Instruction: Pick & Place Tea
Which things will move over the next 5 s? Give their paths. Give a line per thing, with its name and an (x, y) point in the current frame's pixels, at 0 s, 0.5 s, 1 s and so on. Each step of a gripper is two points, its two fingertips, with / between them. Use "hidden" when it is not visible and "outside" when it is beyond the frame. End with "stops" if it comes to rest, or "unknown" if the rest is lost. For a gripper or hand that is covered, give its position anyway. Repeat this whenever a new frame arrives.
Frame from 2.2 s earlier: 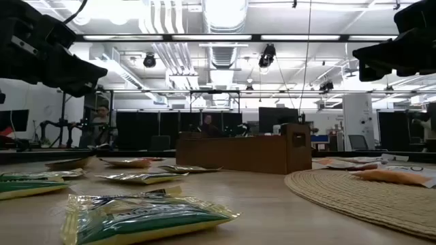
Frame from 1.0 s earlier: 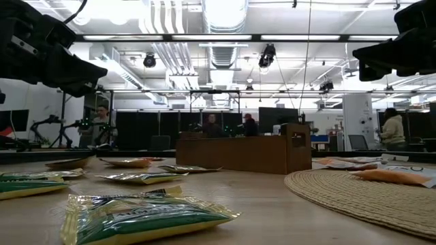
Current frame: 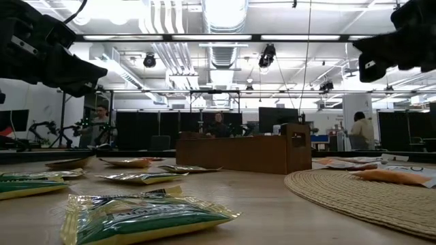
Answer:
robot's right gripper: (355, 44)/(355, 44) (354, 3)/(354, 3) outside outside outside (257, 0)/(257, 0) (266, 27)/(266, 27) (306, 55)/(306, 55) (340, 74)/(340, 74) (361, 90)/(360, 90) (362, 87)/(354, 93)

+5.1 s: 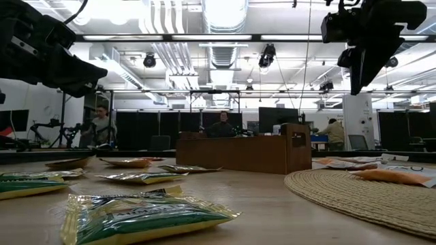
robot's right gripper: (362, 87)/(353, 93) (363, 89)/(354, 95) (352, 88)/(344, 95) (355, 88)/(346, 95) (356, 90)/(346, 97) (385, 103)/(373, 109) outside/(423, 105) outside outside outside outside

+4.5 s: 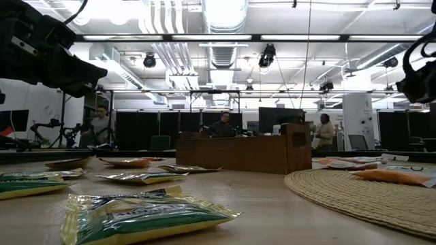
orange and white tea packet: hidden hidden hidden hidden (391, 95) (329, 79) (297, 92) (284, 106) (275, 116) (279, 124) (283, 126)
robot's right gripper: outside outside outside outside (394, 90)/(394, 90) (321, 79)/(321, 79) (286, 93)/(286, 93) (280, 101)/(280, 101) (270, 115)/(270, 115) (275, 120)/(275, 120) (280, 123)/(280, 123)

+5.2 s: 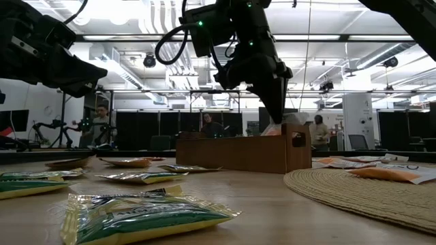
orange and white tea packet: (284, 127) (283, 136) (282, 141) stops
robot's right gripper: (279, 123)/(280, 123) (278, 124)/(281, 122) (277, 107)/(280, 107) (294, 104)/(299, 104) (341, 107)/(348, 107) (374, 118)/(382, 116) (381, 130)/(404, 127) (379, 137)/(405, 137) (373, 147)/(397, 149) (373, 156)/(398, 159) (384, 166)/(397, 167)

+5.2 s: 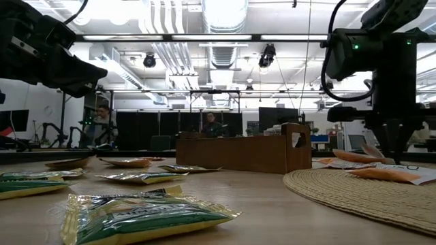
orange and white tea packet: (377, 153) (360, 137) (313, 100) (280, 85) (265, 92) (268, 106) (279, 122) (283, 124) (281, 127) (275, 144) (275, 144)
robot's right gripper: (392, 168)/(394, 168) (378, 147)/(378, 147) (321, 104)/(321, 104) (286, 87)/(286, 87) (277, 97)/(277, 97) (269, 107)/(269, 107) (285, 121)/(285, 121) (285, 121)/(286, 118) (282, 115)/(285, 110) (282, 108)/(286, 105) (331, 102)/(340, 99)

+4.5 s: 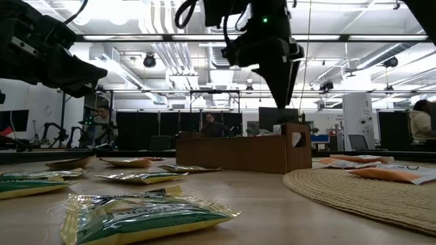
orange and white tea packet: (361, 159) (361, 159) (361, 159) (361, 159) (360, 159) (360, 159) (359, 159) (350, 161) (349, 161) (346, 161) (340, 154)
robot's right gripper: (282, 108)/(286, 105) (331, 102)/(340, 99) (359, 122)/(375, 120) (385, 136)/(404, 134) (389, 155)/(406, 154) (384, 164)/(397, 165) (390, 168)/(401, 168) (371, 158)/(387, 158) (368, 158)/(385, 159) (368, 168)/(388, 170) (377, 166)/(377, 166)

